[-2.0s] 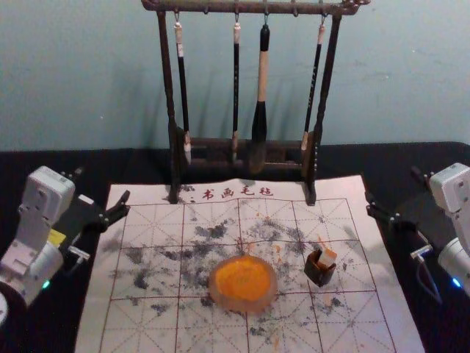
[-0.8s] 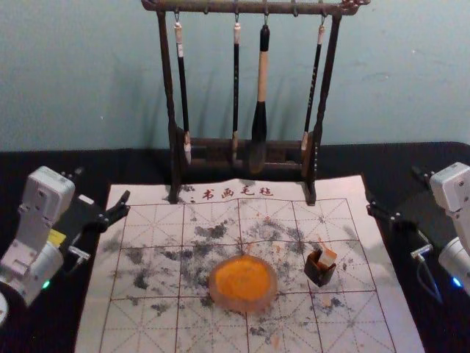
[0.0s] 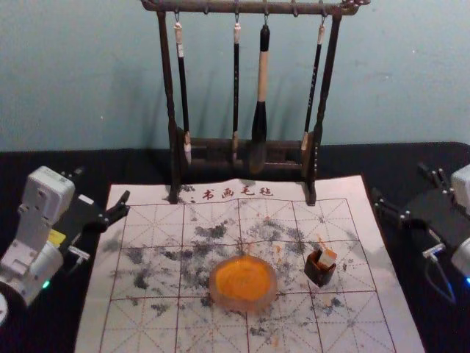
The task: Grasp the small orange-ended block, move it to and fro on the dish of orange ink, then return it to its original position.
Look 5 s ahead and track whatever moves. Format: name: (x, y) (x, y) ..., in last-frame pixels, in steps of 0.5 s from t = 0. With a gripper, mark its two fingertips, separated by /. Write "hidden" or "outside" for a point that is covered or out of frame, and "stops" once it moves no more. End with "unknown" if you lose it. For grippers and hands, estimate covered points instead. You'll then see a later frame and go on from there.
robot's right gripper: (378, 189)/(421, 165) (364, 220)/(401, 188) (339, 259)/(368, 223) (328, 270)/(355, 235) (320, 271)/(345, 236) (317, 271)/(343, 236) (318, 270)/(342, 236) (322, 262)/(337, 243) (330, 255)/(334, 251) stops

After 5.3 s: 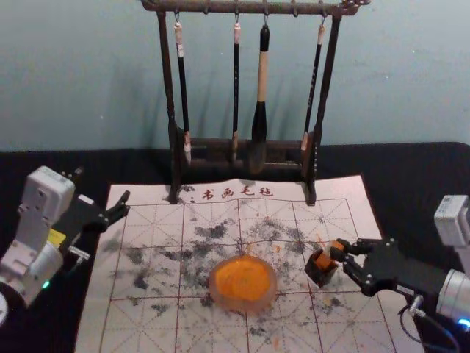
small orange-ended block: (329, 255) (333, 227) (292, 227) (277, 243) (261, 259) (248, 273) (245, 278) (241, 273) (242, 270) (254, 270) (263, 277)
robot's right gripper: (334, 248)/(337, 243) (338, 221)/(341, 216) (293, 220)/(296, 215) (261, 252)/(263, 246) (251, 261)/(252, 255) (250, 269)/(251, 263) (245, 274)/(246, 268) (242, 270)/(243, 264) (244, 264)/(245, 258) (256, 261)/(257, 255) (265, 273)/(266, 267)

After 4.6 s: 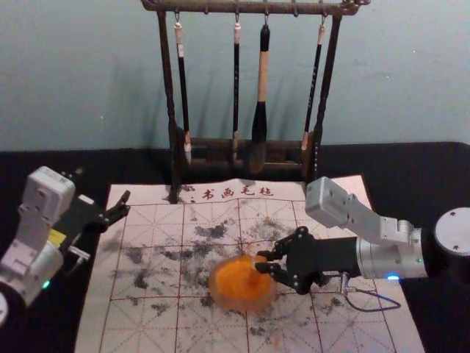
small orange-ended block: (257, 270) (264, 279) (262, 273) (259, 268) (265, 266) (258, 272) (252, 273) (248, 272) (249, 273) (255, 276) (260, 278)
robot's right gripper: (258, 263)/(259, 257) (265, 275)/(266, 268) (259, 275)/(260, 269) (259, 262)/(260, 256) (267, 260)/(268, 254) (260, 266)/(261, 260) (253, 275)/(254, 269) (249, 271)/(250, 265) (253, 262)/(254, 256) (262, 265)/(263, 259) (261, 277)/(262, 271)

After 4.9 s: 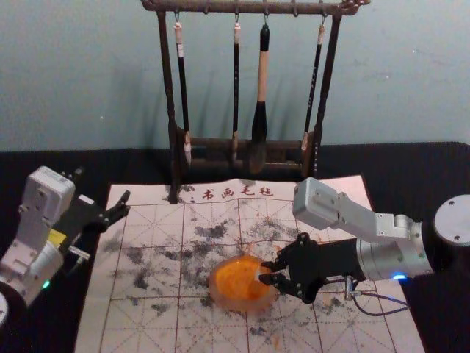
small orange-ended block: (260, 279) (258, 275) (256, 272) (260, 271) (266, 265) (285, 249) (317, 240) (335, 244) (338, 250) (337, 252) (334, 253)
robot's right gripper: (262, 275)/(262, 269) (258, 279)/(258, 273) (257, 270)/(258, 264) (264, 266)/(265, 260) (268, 261)/(269, 255) (288, 246)/(290, 240) (325, 232)/(327, 226) (343, 240)/(345, 235) (345, 248)/(347, 243) (343, 247)/(346, 242) (339, 248)/(342, 242)

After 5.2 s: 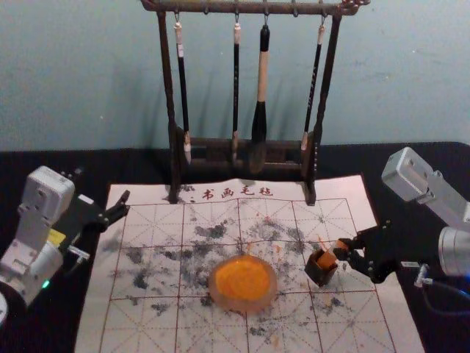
small orange-ended block: (332, 254) (329, 259) (325, 262) (323, 261) (322, 260) (322, 260) (323, 259) (325, 265) stops
robot's right gripper: (338, 249)/(340, 244) (334, 255)/(336, 250) (330, 257)/(332, 252) (327, 257)/(329, 252) (326, 255)/(327, 250) (326, 255)/(327, 250) (324, 258)/(328, 247) (319, 268)/(330, 238) (318, 275)/(333, 232) (316, 230)/(341, 192) (379, 203)/(423, 178)

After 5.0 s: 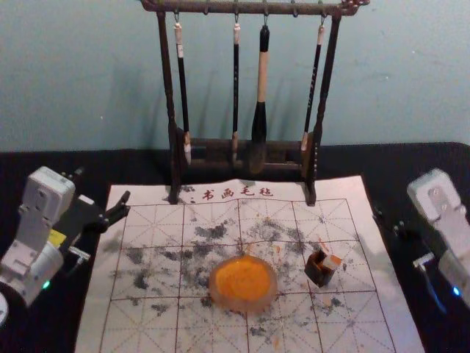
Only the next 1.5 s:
robot's right gripper: (379, 203)/(423, 178) (384, 221)/(426, 197) stops

